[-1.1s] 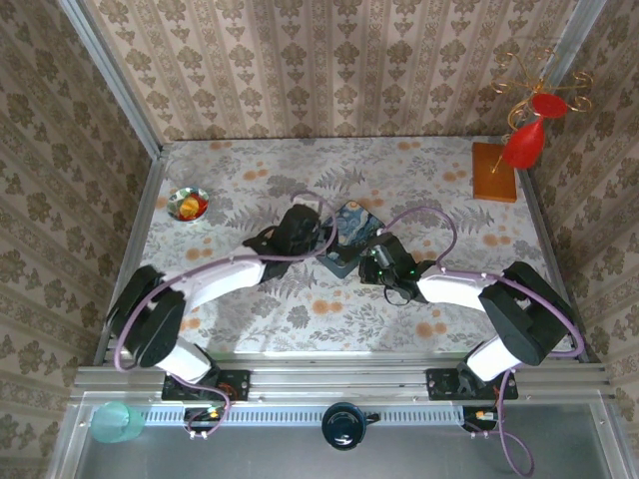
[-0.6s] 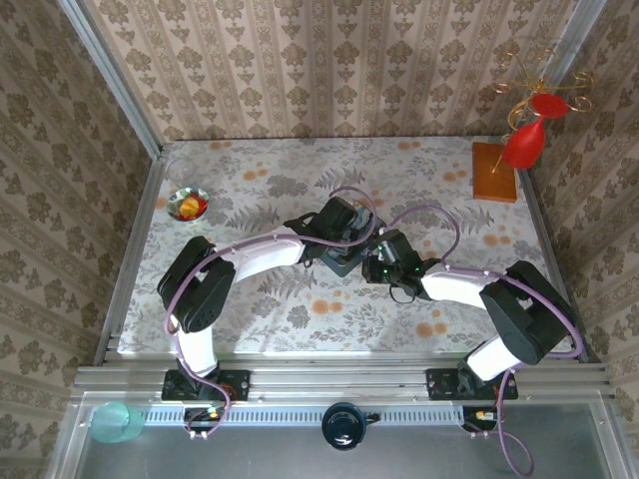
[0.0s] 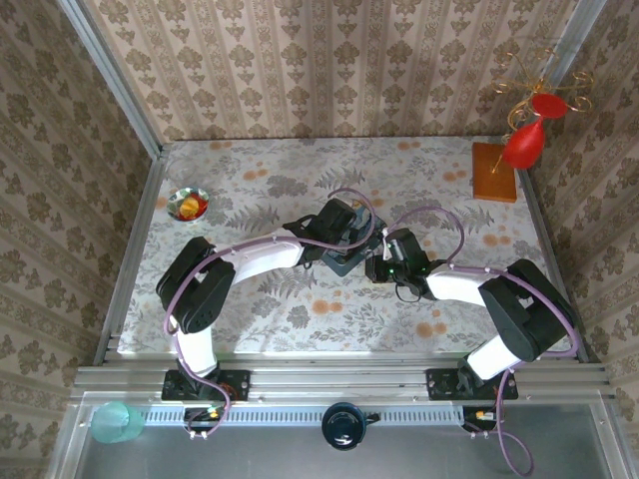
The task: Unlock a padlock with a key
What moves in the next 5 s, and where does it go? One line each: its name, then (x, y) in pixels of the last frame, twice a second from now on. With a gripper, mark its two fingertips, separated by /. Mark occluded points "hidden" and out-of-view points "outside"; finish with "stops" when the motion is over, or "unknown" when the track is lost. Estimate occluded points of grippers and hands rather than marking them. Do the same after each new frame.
robot's right gripper: (367, 264)/(373, 264) (370, 265)/(375, 265) (370, 263)/(374, 263) (372, 257)/(375, 259) (376, 247)/(379, 249) (372, 244)/(375, 245) (376, 252)/(379, 253) (379, 262)/(384, 263) (379, 263)/(382, 263) (375, 260)/(377, 261) (379, 251)/(381, 252)

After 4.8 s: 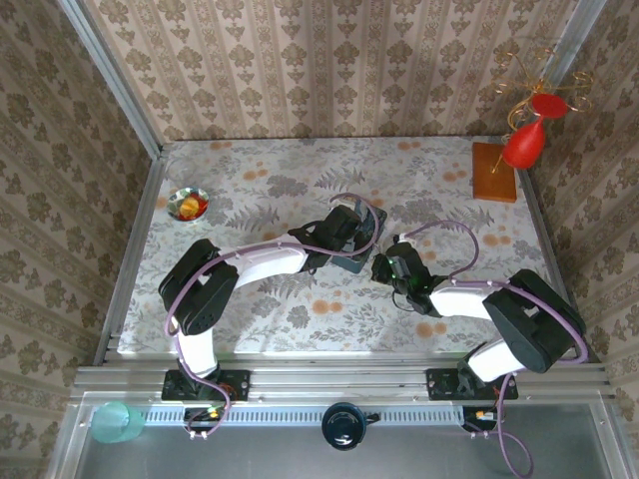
robot's left gripper: (333, 231)/(354, 235) (334, 231)/(354, 235) (337, 232)/(358, 236) (345, 235)/(365, 240) (344, 234)/(365, 239) (331, 238)/(354, 243) (269, 247)/(300, 247) (191, 238)/(229, 231) (182, 240)/(218, 236) (185, 235)/(219, 231) (184, 229)/(219, 224)
robot's right gripper: (377, 259)/(380, 260) (377, 249)/(379, 251) (386, 246)/(387, 247) (390, 254)/(392, 256) (397, 241)/(399, 242) (405, 252)/(406, 253) (398, 272)/(412, 277) (425, 229)/(452, 234) (435, 225)/(469, 228) (433, 220)/(468, 222) (431, 218)/(467, 220)

